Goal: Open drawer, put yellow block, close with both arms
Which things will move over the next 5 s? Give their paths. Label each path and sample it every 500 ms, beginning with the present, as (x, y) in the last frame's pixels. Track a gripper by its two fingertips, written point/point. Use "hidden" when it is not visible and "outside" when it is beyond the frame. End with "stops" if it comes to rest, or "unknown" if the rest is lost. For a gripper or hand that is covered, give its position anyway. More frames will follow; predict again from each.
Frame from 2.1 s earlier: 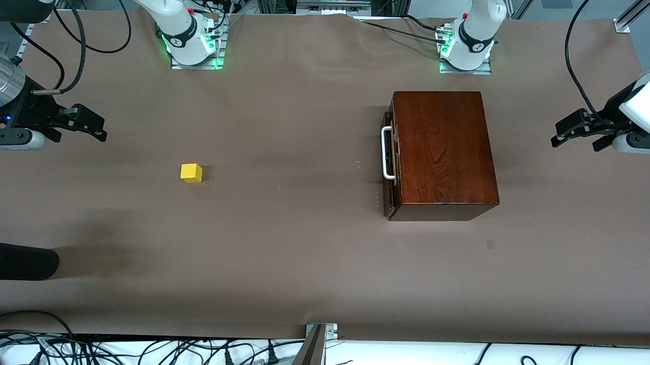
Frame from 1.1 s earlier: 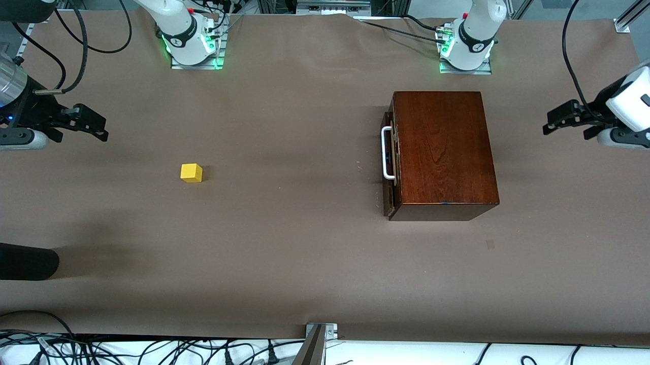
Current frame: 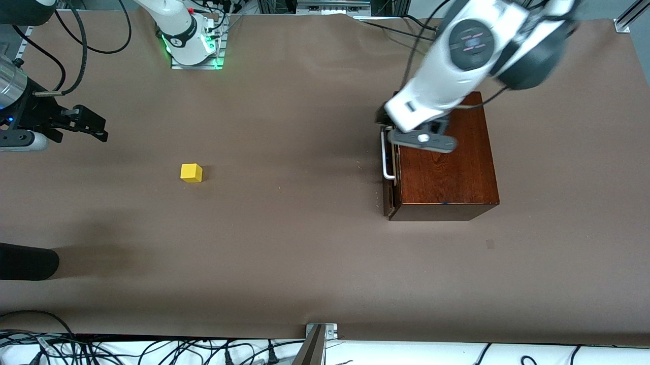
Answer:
wooden drawer with white handle: (432, 156) (432, 156) (432, 156) (430, 156) (424, 156) (407, 156) (393, 156) (381, 156) stops
robot's left gripper: (390, 124)/(425, 130) (362, 137)/(393, 141) (361, 137)/(390, 139) (360, 145)/(387, 146) (350, 149)/(377, 149) (327, 146)/(355, 149) (317, 148)/(344, 150) (303, 150)/(331, 153) (303, 130)/(333, 134) (379, 135)/(417, 135) (468, 138)/(511, 143)
robot's right gripper: (63, 138)/(104, 138) (61, 138)/(102, 138) (60, 138)/(101, 138) (57, 138)/(99, 139) (56, 138)/(97, 139) (71, 148)/(110, 148) (108, 165)/(142, 164) (138, 170)/(167, 169) (161, 170)/(189, 169) (170, 170)/(195, 169) (177, 171)/(199, 171)

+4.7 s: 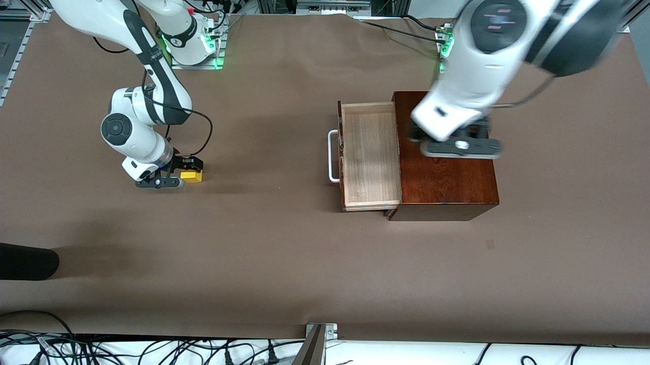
yellow block: (191, 172) (190, 172) (200, 171) hidden hidden (363, 113) (360, 122) (357, 132) stops
robot's left gripper: (420, 139)/(461, 140) (495, 137)/(538, 141) (538, 138)/(580, 140) (540, 127)/(582, 128) (540, 127)/(582, 129) (538, 127)/(580, 129) (537, 127)/(580, 129) (537, 127)/(579, 129) (536, 127)/(578, 129) (535, 127)/(577, 129) (510, 111)/(547, 130)
robot's right gripper: (173, 170)/(197, 170) (181, 172)/(197, 172) (189, 171)/(205, 169) (258, 147)/(275, 139) (343, 102)/(353, 90) (359, 117)/(363, 104) (360, 130)/(359, 117) (354, 142)/(353, 128) (354, 146)/(352, 129) (344, 143)/(346, 117) (243, 162)/(267, 130)

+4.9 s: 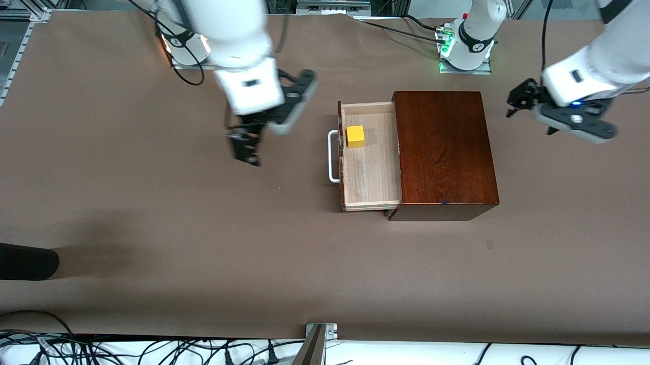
wooden drawer with white handle: (379, 156) (379, 156) (379, 156) (379, 156) (379, 156) (393, 156) (426, 156) (429, 156) stops
robot's left gripper: (517, 113)/(556, 128) (443, 101)/(460, 133) (374, 104)/(382, 138) (318, 130)/(318, 159) (325, 137)/(322, 164) (347, 131)/(345, 159) (376, 136)/(378, 164) (382, 137)/(384, 165) (381, 135)/(387, 165) (455, 160)/(478, 192) (514, 171)/(551, 194)
robot's right gripper: (257, 163)/(278, 132) (164, 154)/(202, 130) (100, 132)/(141, 118) (83, 138)/(123, 126) (80, 141)/(121, 129) (67, 143)/(110, 132) (57, 143)/(101, 133) stops

